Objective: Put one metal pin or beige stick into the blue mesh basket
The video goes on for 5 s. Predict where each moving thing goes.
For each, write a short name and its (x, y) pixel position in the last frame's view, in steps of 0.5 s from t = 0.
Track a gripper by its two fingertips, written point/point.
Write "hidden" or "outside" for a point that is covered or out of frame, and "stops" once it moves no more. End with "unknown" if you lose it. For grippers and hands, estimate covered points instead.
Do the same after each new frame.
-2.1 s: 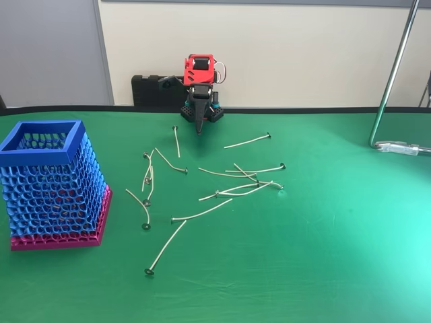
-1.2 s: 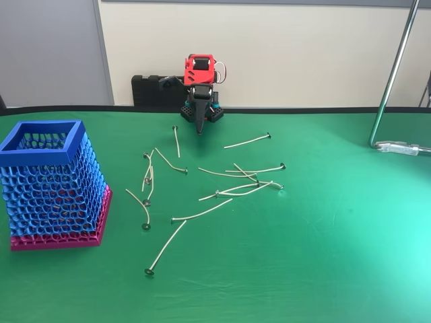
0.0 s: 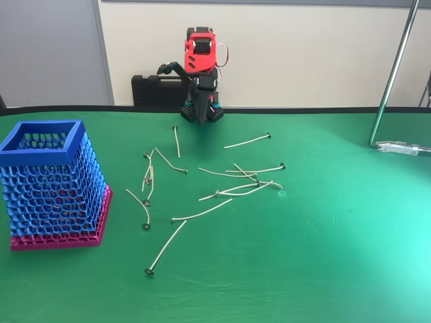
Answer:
beige wick with metal base: (169, 162) (169, 162) (169, 162) (169, 162) (169, 162) (169, 162) (169, 162) (169, 162) (169, 162) (164, 166) (158, 172)
gripper: (201, 127)/(201, 127) (202, 126)/(202, 126) (201, 129)/(201, 129) (190, 136)/(190, 136) (185, 145)/(191, 146) (186, 155)/(198, 157) (183, 161)/(197, 162) (179, 163)/(193, 165) (181, 167)/(195, 169) (181, 171)/(195, 172) (180, 171)/(193, 173)

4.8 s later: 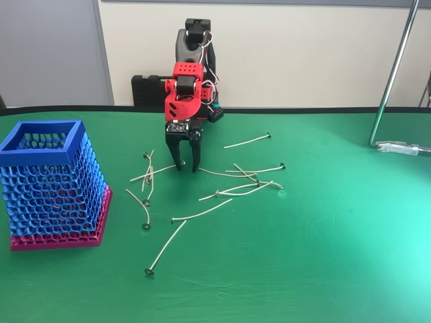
gripper: (180, 171)/(193, 173) (182, 170)/(194, 172) (182, 167)/(195, 169) (181, 165)/(194, 166) (179, 163)/(192, 164) (178, 163)/(191, 164) (179, 164)/(190, 165) (179, 164)/(180, 164) (180, 165)/(187, 165) (182, 165)/(195, 167) (181, 168)/(193, 170)

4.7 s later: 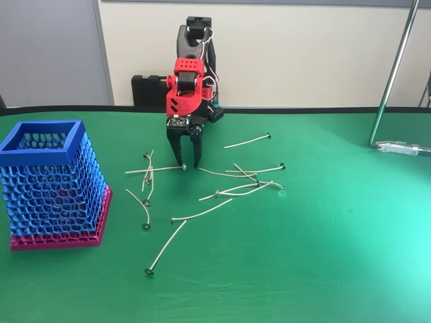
beige wick with metal base: (156, 170) (156, 170) (156, 171) (157, 166) (155, 139) (136, 99) (97, 77) (53, 69) (25, 77) (15, 94) hidden
gripper: (181, 166)/(195, 168) (181, 168)/(192, 170) (181, 167)/(181, 167) (186, 163)/(186, 163) (187, 141)/(187, 141) (175, 104)/(175, 104) (136, 86)/(136, 86) (88, 88)/(88, 88) (68, 97)/(68, 97) (51, 117)/(51, 117) (48, 126)/(55, 130)

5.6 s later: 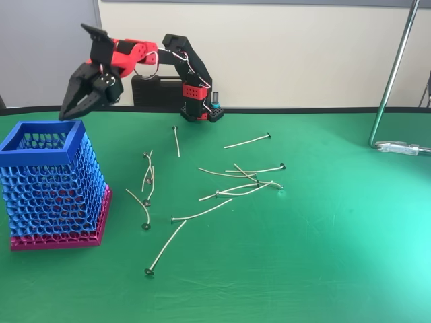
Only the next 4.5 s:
gripper: (59, 120)/(59, 120) (110, 74)/(110, 74) (163, 79)/(163, 79) (181, 94)/(181, 94) (192, 130)/(192, 130) (197, 134)/(197, 134) stops

